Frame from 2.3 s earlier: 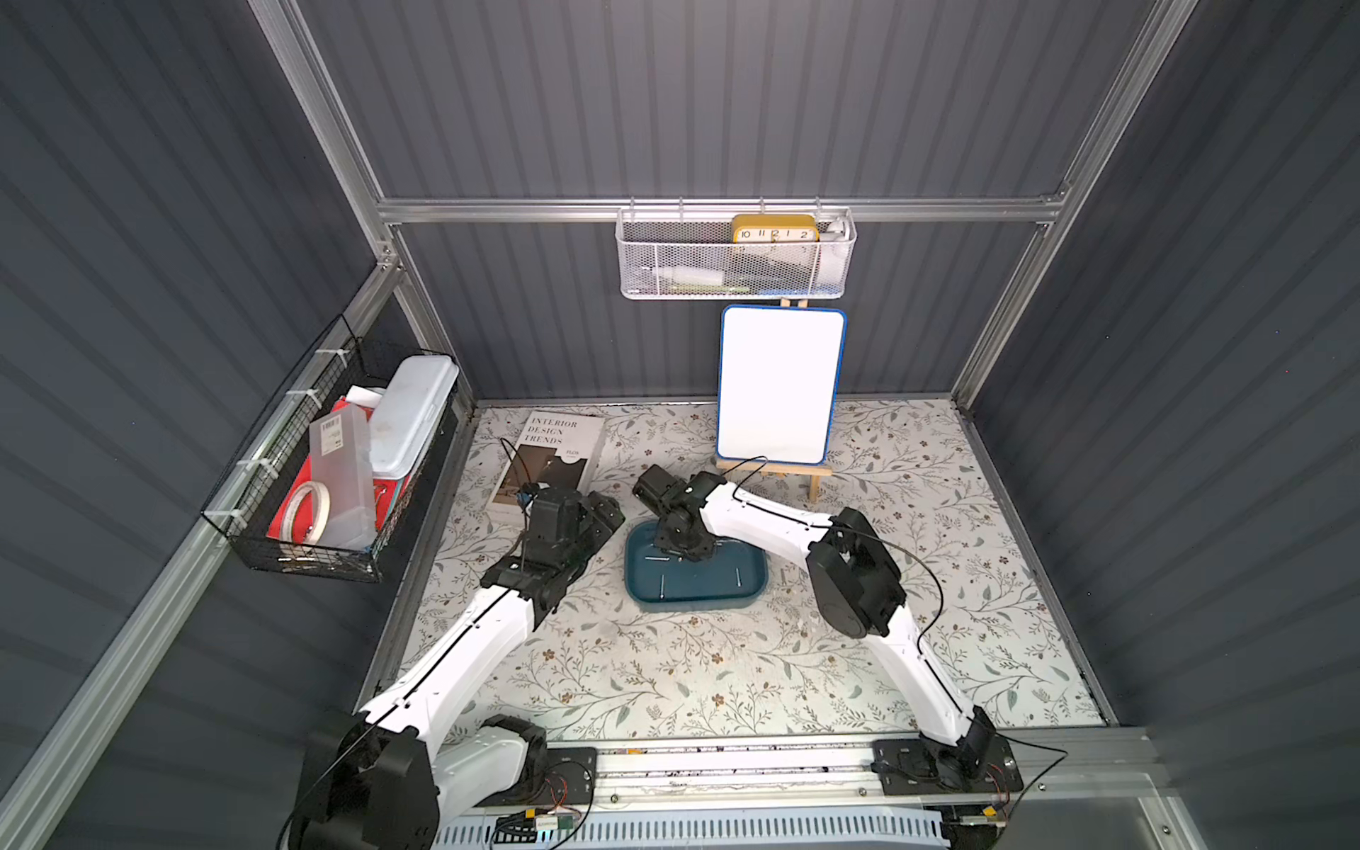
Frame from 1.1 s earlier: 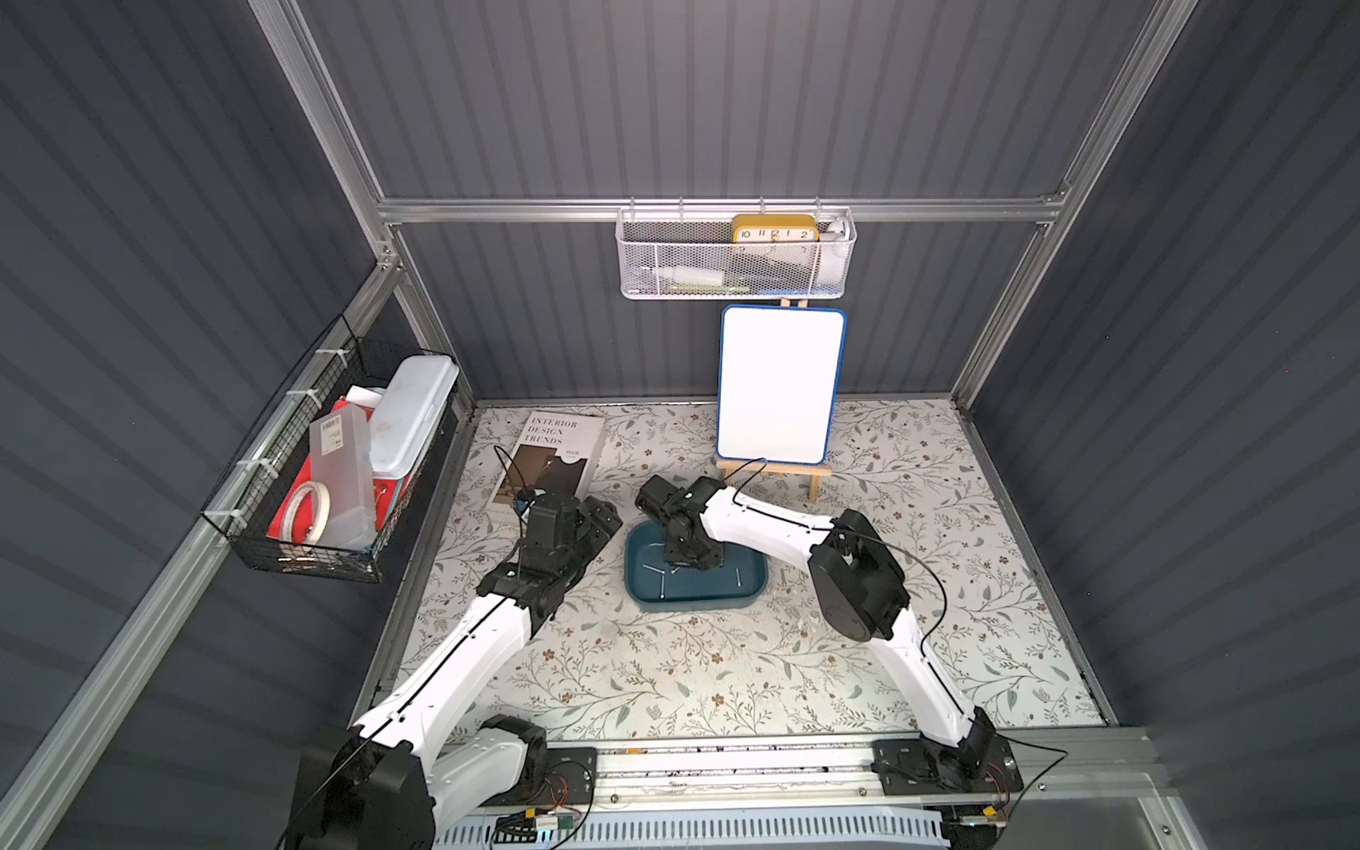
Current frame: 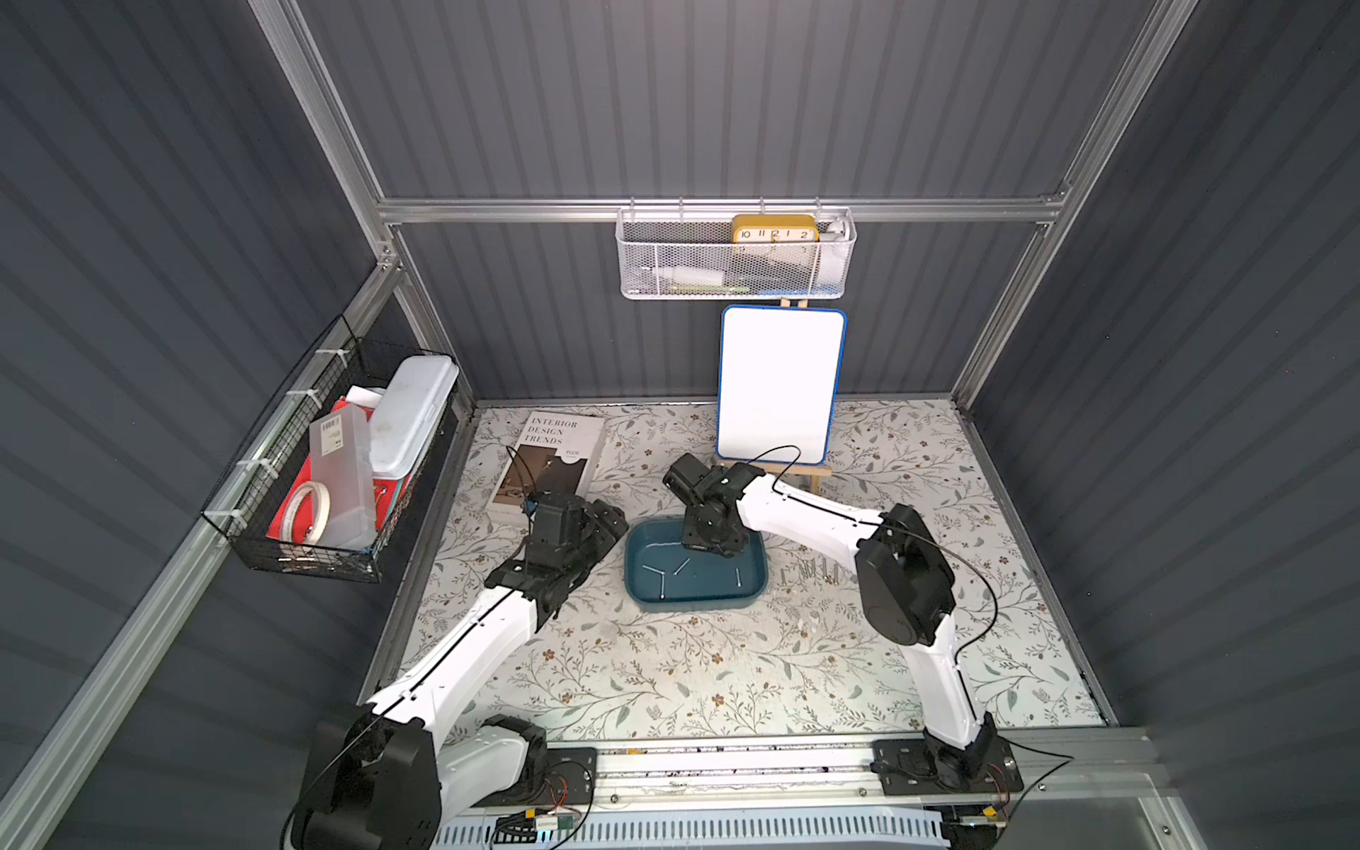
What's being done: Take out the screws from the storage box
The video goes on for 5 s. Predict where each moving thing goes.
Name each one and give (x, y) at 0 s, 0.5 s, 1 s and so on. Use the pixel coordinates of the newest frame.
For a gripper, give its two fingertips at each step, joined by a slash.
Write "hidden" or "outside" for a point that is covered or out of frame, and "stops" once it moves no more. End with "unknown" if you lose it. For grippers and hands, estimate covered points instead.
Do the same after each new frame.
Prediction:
robot's right gripper: (705, 544)/(707, 545) (729, 535)/(731, 535) (794, 556)/(797, 556) (794, 578)/(797, 578) (789, 582)/(801, 581) (756, 539)/(773, 535) (707, 560)/(726, 549) (709, 553)/(727, 542) (705, 548)/(724, 537) (706, 545)/(718, 538) (709, 547)/(715, 543)

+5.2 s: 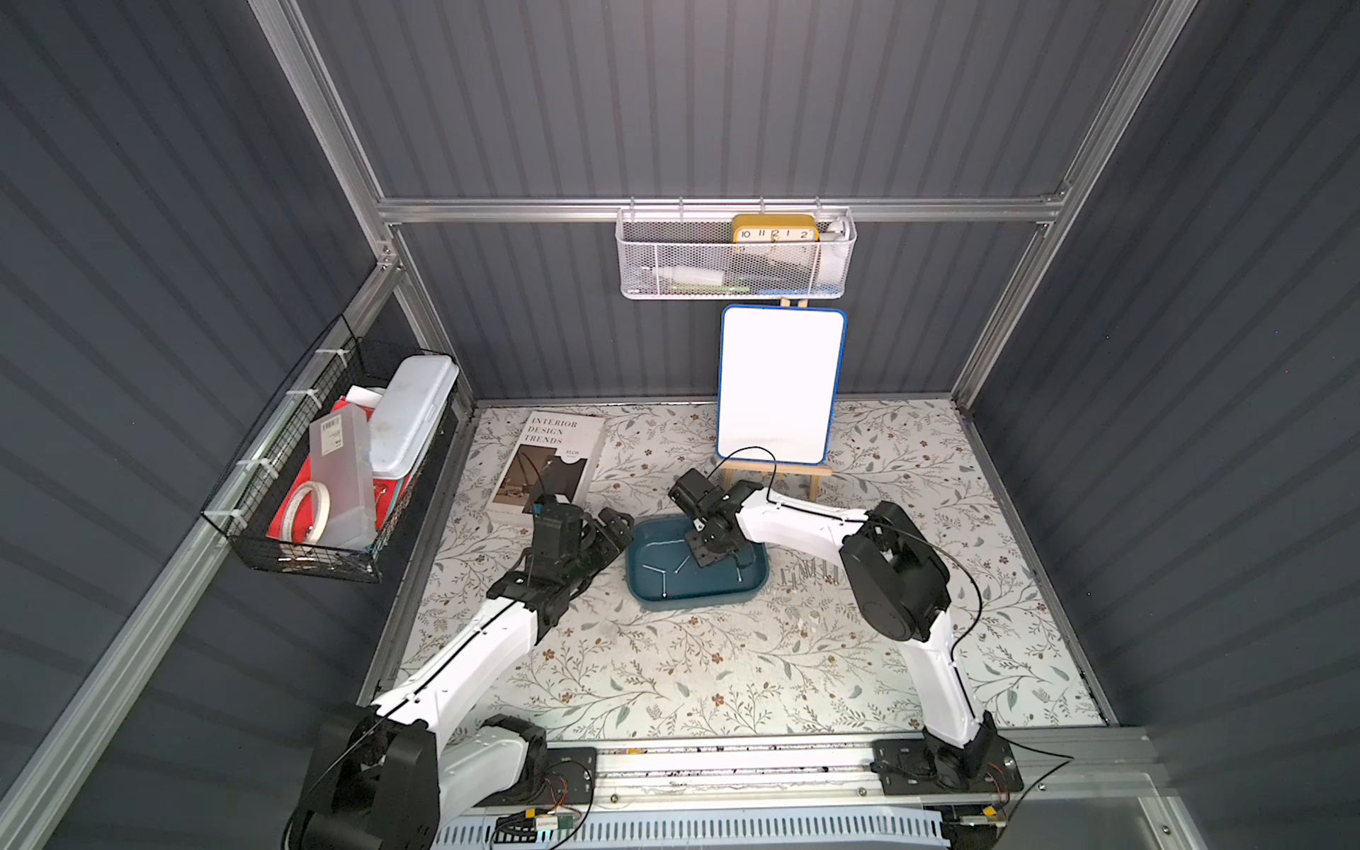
silver screw: (680, 565) (680, 565) (680, 565) (680, 565) (680, 565) (680, 565) (680, 565) hidden hidden hidden (706, 555)
robot's right gripper: (706, 552)/(716, 547) (705, 553)/(720, 545) (705, 550)/(725, 539) (698, 546)/(714, 537) (699, 548)/(712, 543) (698, 552)/(716, 545) (707, 549)/(730, 549) (677, 553)/(699, 557) (675, 565)/(692, 568) (685, 560)/(688, 561) (704, 549)/(711, 549)

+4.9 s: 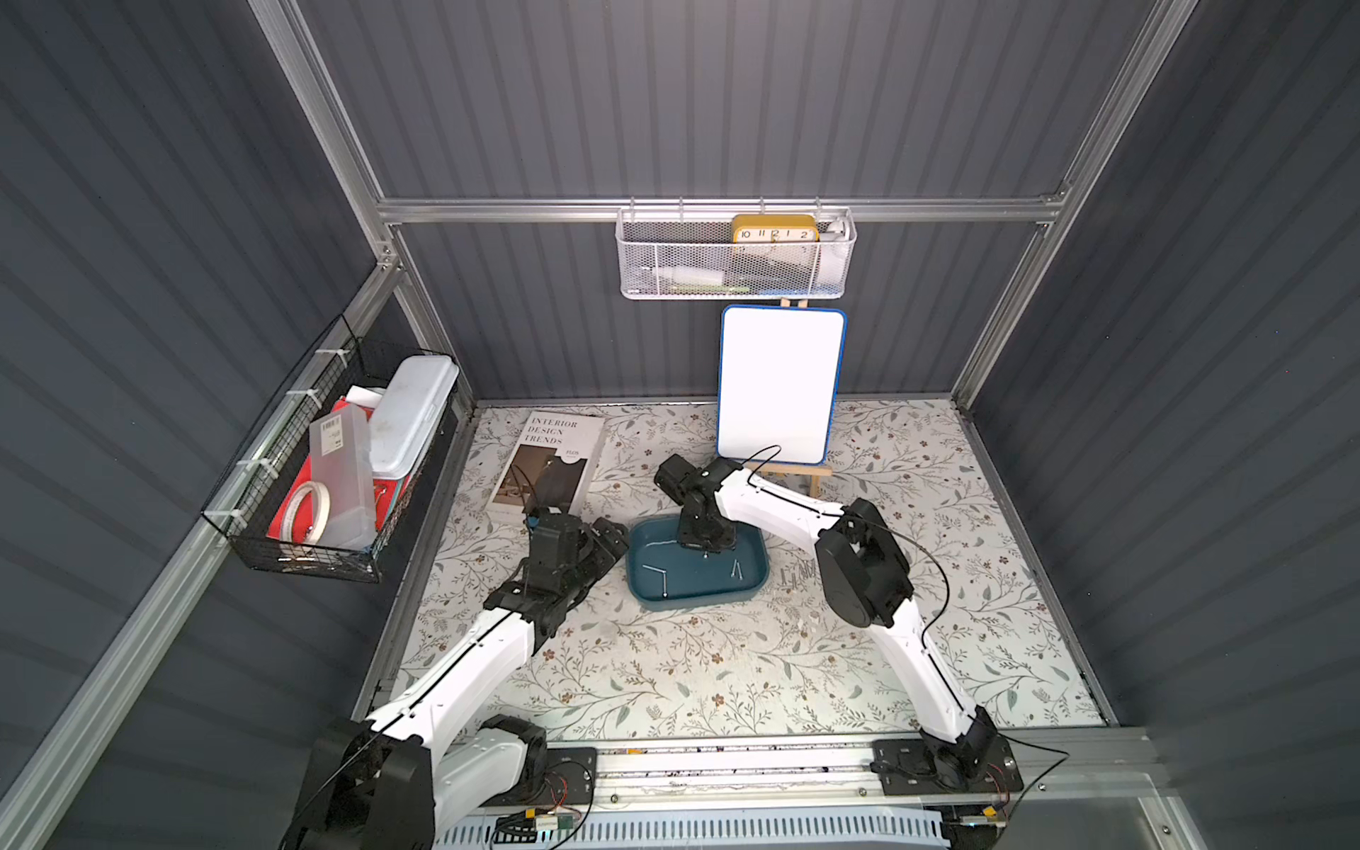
silver screw: (706, 555) (706, 555) (706, 555) (716, 557) hidden hidden hidden (816, 603) stops
robot's left gripper: (594, 563)/(624, 529) (593, 563)/(623, 528) (592, 561)/(621, 526) (591, 560)/(621, 525) (593, 562)/(624, 530) (600, 559)/(632, 528) (602, 556)/(634, 525) (601, 552)/(633, 521) (600, 552)/(631, 520) (598, 548)/(629, 515) (595, 530)/(626, 497)
robot's right gripper: (705, 548)/(709, 549) (706, 549)/(709, 550) (702, 549)/(705, 549) (712, 548)/(716, 549) (764, 555)/(768, 555) (827, 603)/(831, 604) (817, 605)/(820, 606) (800, 571)/(821, 573) (744, 537)/(769, 539) (752, 549)/(760, 549) (748, 553)/(752, 553)

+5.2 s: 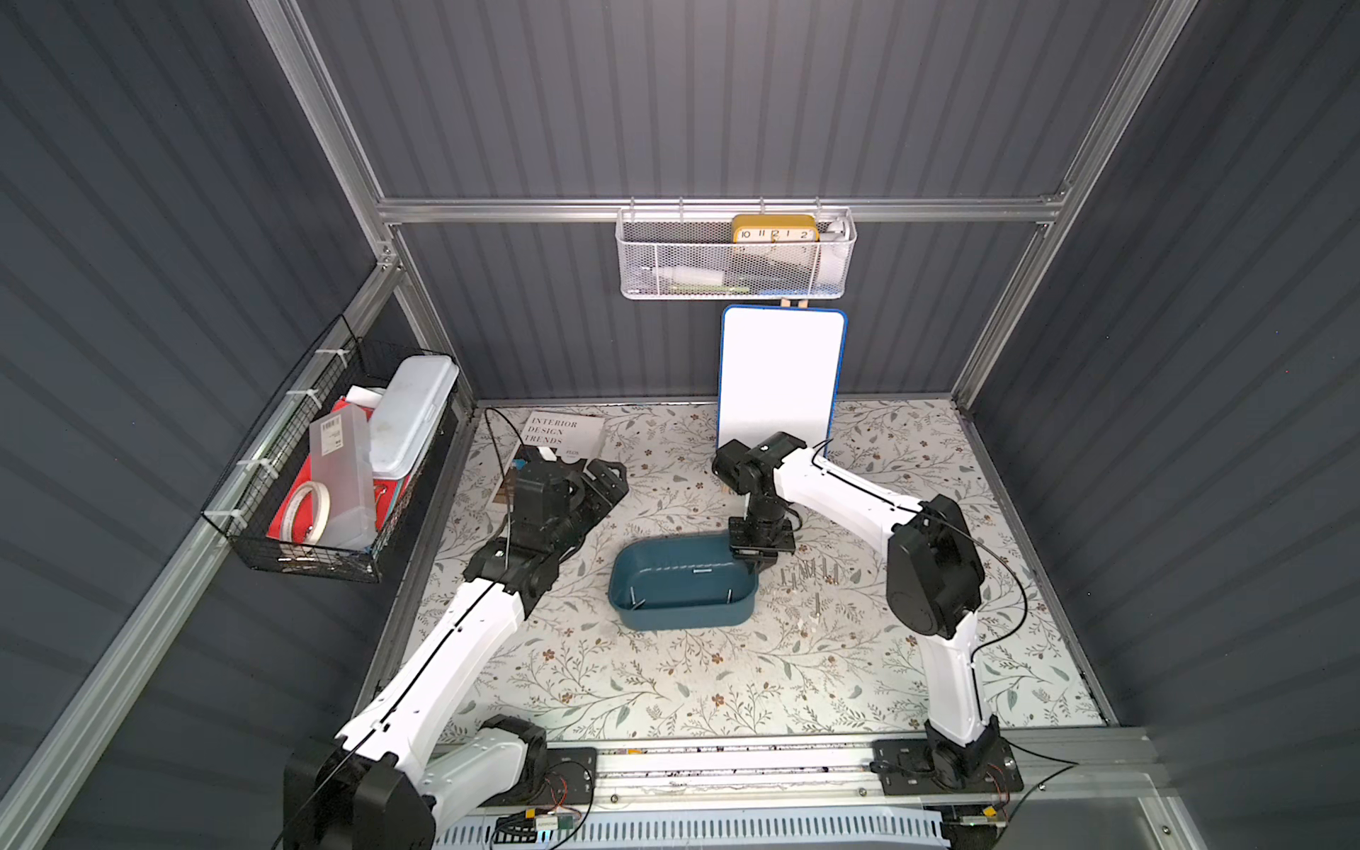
silver screw: (633, 593) (635, 582) (635, 551) (637, 544) (648, 550) (657, 555) (657, 555) (657, 555) hidden hidden hidden
silver screw: (642, 597) (642, 582) (642, 549) (643, 544) (655, 551) (668, 557) (675, 558) stops
silver screw: (706, 565) (698, 578) (691, 552) (687, 545) (685, 549) (686, 557) (693, 567) (707, 573) (724, 569) (735, 567) (724, 573)
robot's left gripper: (591, 501)/(622, 467) (580, 492)/(612, 457) (583, 514)/(615, 479) (587, 528)/(619, 493) (591, 540)/(622, 505) (595, 544)/(625, 509) stops
robot's right gripper: (749, 573)/(754, 574) (748, 590)/(753, 592) (740, 566)/(744, 567) (745, 562)/(749, 562) (749, 549)/(763, 550) (743, 518)/(764, 516) (689, 556)/(709, 552) (670, 552)/(686, 551) (674, 562)/(687, 561) stops

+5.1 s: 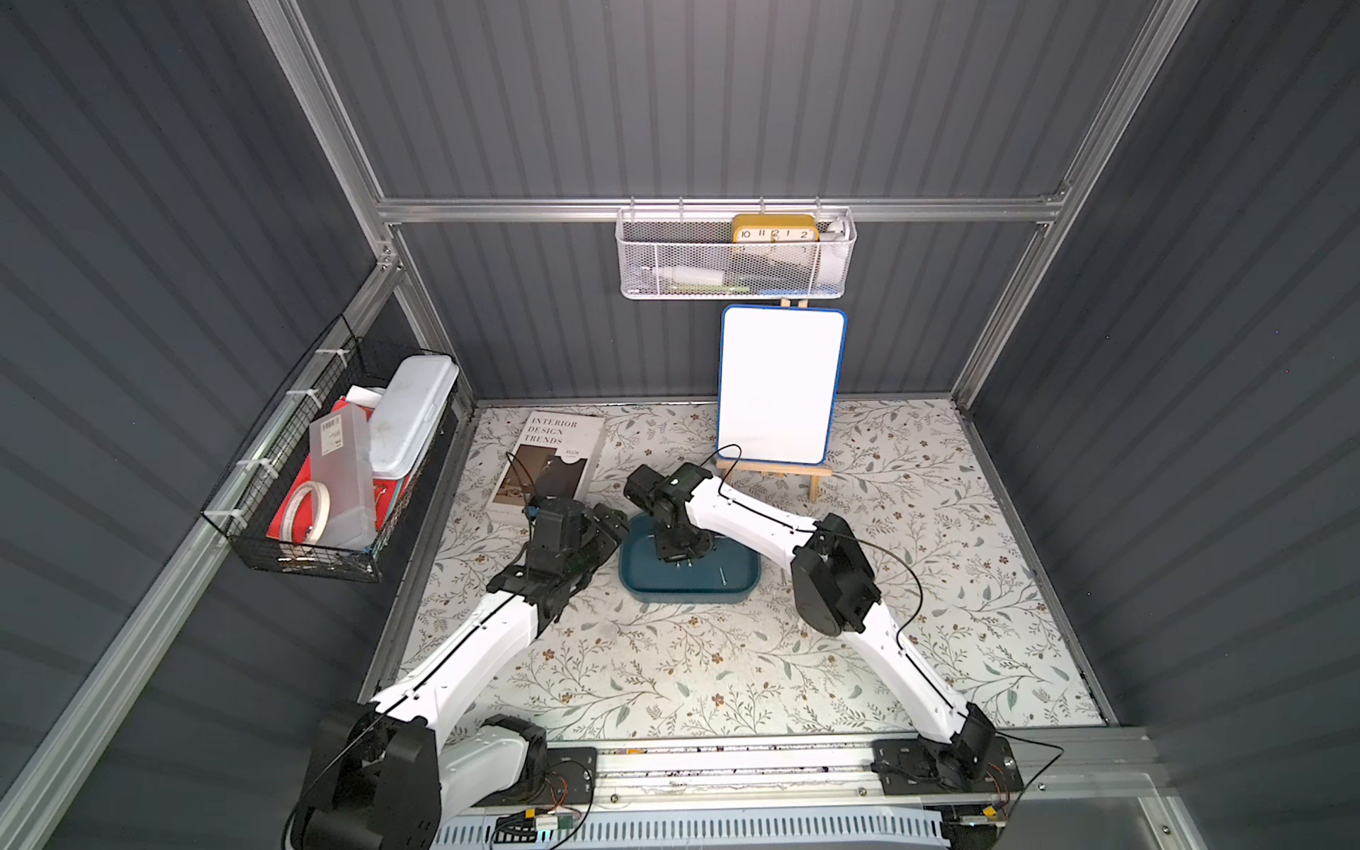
silver screw: (680, 563) (682, 561) hidden hidden hidden hidden (801, 603) (801, 603) (801, 603) hidden hidden
robot's right gripper: (684, 558)/(691, 556) (686, 550)/(688, 550) (690, 526)/(693, 526) (765, 539)/(767, 539) (804, 599)/(807, 599) (795, 604)/(801, 605) (787, 575)/(801, 575) (703, 531)/(726, 535) (655, 542)/(674, 545) stops

